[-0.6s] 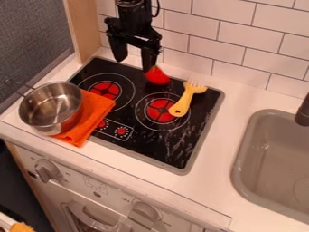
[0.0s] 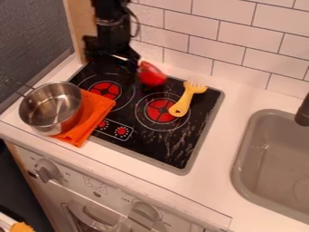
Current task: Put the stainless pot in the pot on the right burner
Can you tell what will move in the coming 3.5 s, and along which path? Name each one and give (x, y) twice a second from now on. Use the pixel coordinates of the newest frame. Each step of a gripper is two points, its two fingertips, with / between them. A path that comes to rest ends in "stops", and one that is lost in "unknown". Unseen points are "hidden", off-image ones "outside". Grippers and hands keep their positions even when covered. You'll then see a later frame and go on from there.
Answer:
stainless steel pot: (51, 107) (49, 106) (47, 105) (61, 99) (108, 107) (156, 134) (157, 141) (158, 142)
black robot gripper: (99, 75)/(126, 86) (89, 92)/(107, 100) (78, 109)/(88, 113) (83, 111)/(90, 114) (131, 122)/(138, 126) (176, 155)/(186, 160) (172, 163)/(192, 176) (161, 126)/(198, 141)

